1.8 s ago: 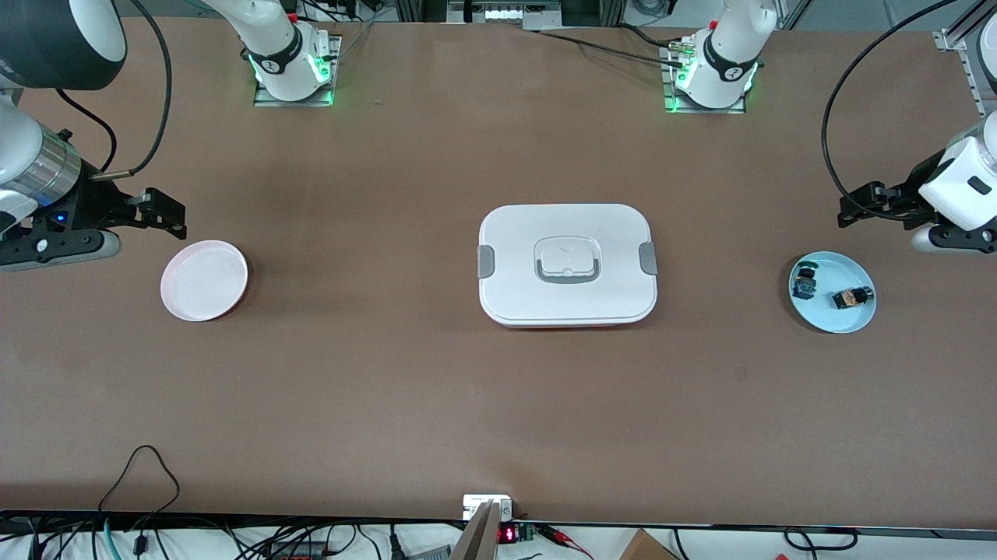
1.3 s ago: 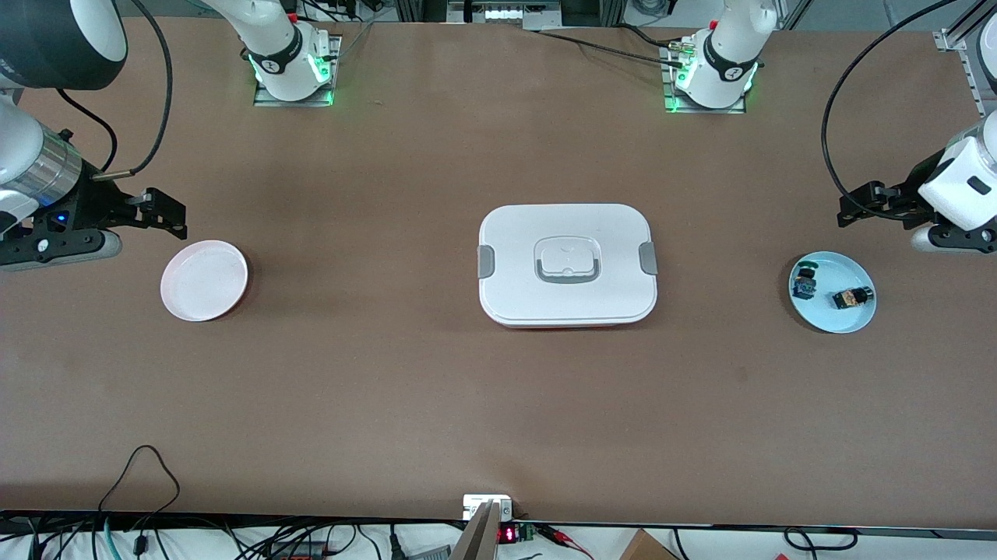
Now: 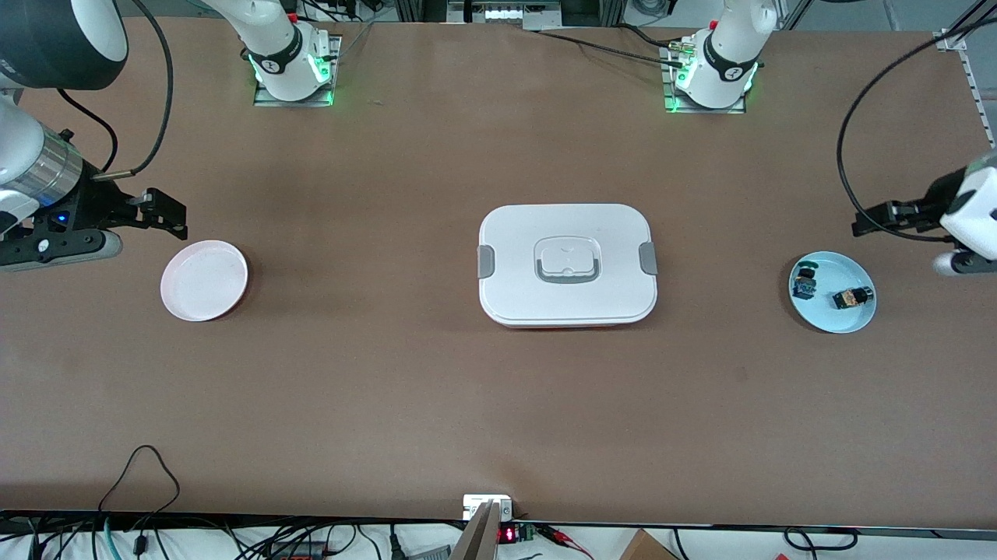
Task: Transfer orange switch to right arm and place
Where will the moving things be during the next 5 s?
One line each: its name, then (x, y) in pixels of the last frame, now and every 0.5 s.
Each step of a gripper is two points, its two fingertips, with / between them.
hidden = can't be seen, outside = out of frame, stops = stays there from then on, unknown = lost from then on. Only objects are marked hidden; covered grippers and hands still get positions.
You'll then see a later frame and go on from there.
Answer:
orange and black switch: (852, 297) (852, 297) (852, 297) (852, 297) (852, 297) (852, 297) (852, 297) (852, 295) (865, 291) (829, 283) (765, 288)
robot's left gripper: (854, 230)/(913, 227) (872, 265)/(924, 257) (884, 295)/(930, 283) (862, 310)/(904, 298) (845, 308)/(884, 298) (837, 304)/(876, 294) (838, 302)/(866, 295) (837, 300)/(866, 293) (862, 292)/(896, 290) (815, 279)/(845, 282) (757, 282)/(771, 297)
robot's right gripper: (120, 244)/(182, 235) (126, 250)/(188, 241) (126, 250)/(187, 241) (123, 250)/(185, 241) (110, 250)/(174, 243) (112, 250)/(176, 241) (113, 248)/(177, 239) (113, 248)/(178, 239) (113, 248)/(178, 239) (124, 255)/(187, 245) (145, 265)/(205, 255)

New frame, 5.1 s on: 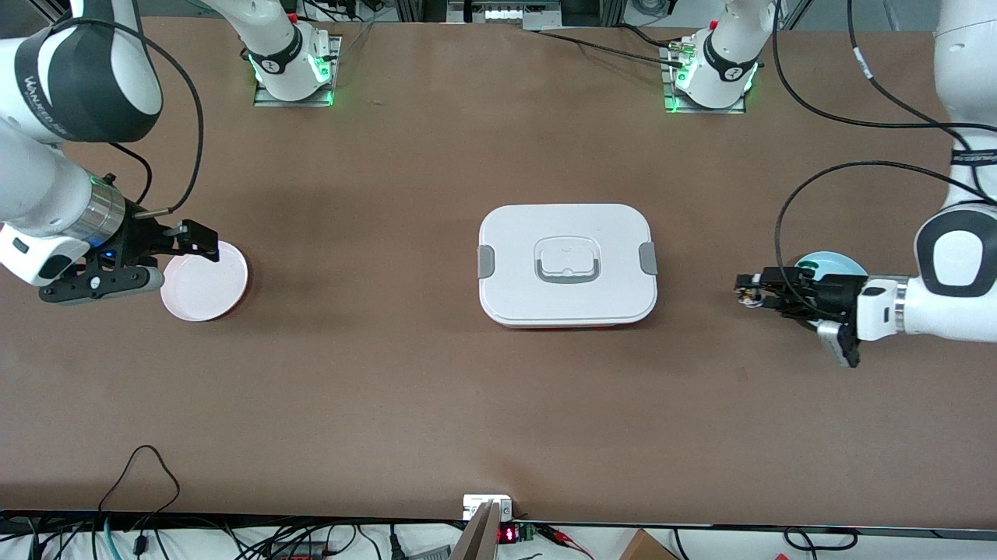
orange and black switch: (749, 291) (698, 291) (628, 272) (575, 264) (539, 262) (532, 264) stops
robot's left gripper: (738, 282)/(749, 300) (693, 276)/(693, 303) (622, 252)/(615, 289) (578, 242)/(569, 285) (532, 242)/(528, 286) (528, 244)/(526, 289) stops
robot's right gripper: (158, 266)/(214, 257) (216, 252)/(261, 236) (320, 222)/(334, 199) (408, 242)/(404, 232) (459, 267)/(456, 258) (478, 270)/(477, 260) (501, 271)/(502, 265) (527, 264)/(531, 258) (534, 266)/(538, 261) stops

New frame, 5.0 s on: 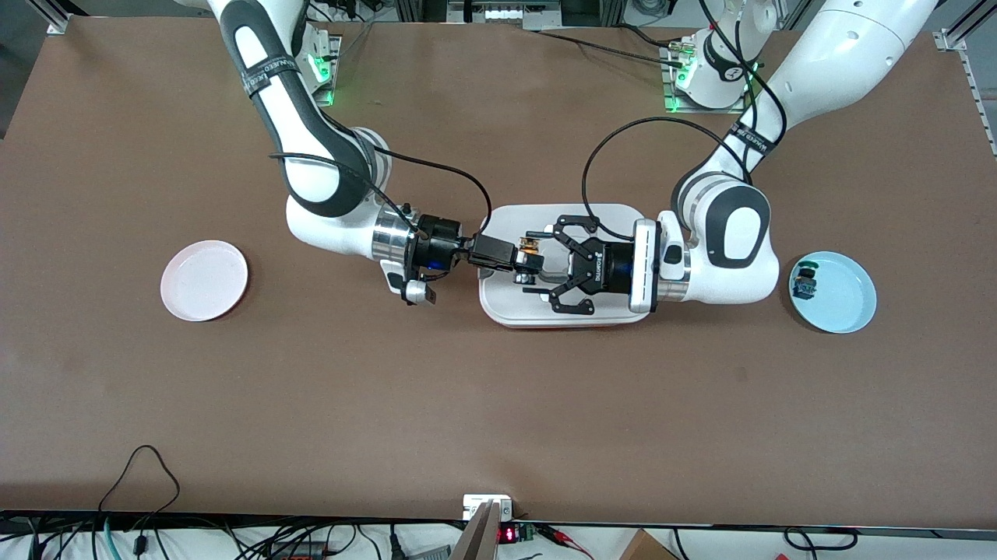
orange and black switch: (528, 261) (522, 267) (451, 284) (344, 288) (240, 284) (177, 282) (193, 272) (206, 279) (209, 285) stops
robot's left gripper: (525, 238)/(522, 287) (530, 234)/(527, 293) (562, 223)/(556, 279) (589, 218)/(593, 266) (689, 210)/(716, 248) (769, 218)/(821, 241) (841, 218)/(908, 221) (819, 209)/(881, 211) stops
robot's right gripper: (541, 266)/(543, 263) (536, 271)/(538, 268) (476, 292)/(478, 286) (364, 293)/(371, 285) (239, 291)/(253, 282) (170, 292)/(190, 283) (187, 282)/(206, 276) (198, 290)/(215, 286) (194, 291)/(224, 285) (174, 270)/(220, 261) (104, 237)/(164, 225)

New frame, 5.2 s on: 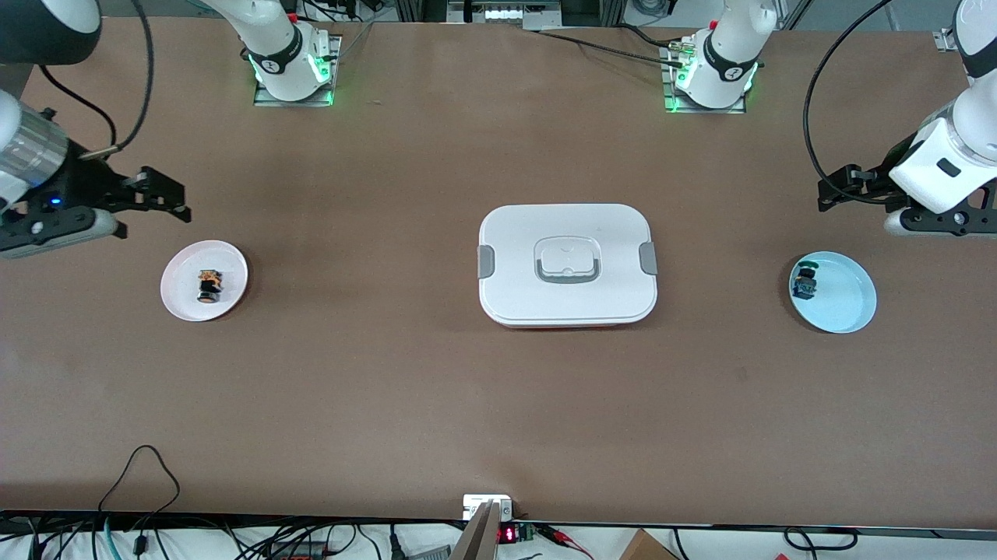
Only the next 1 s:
robot's right gripper: (127, 233)/(185, 218) (138, 225)/(196, 213) (107, 218)/(165, 209)

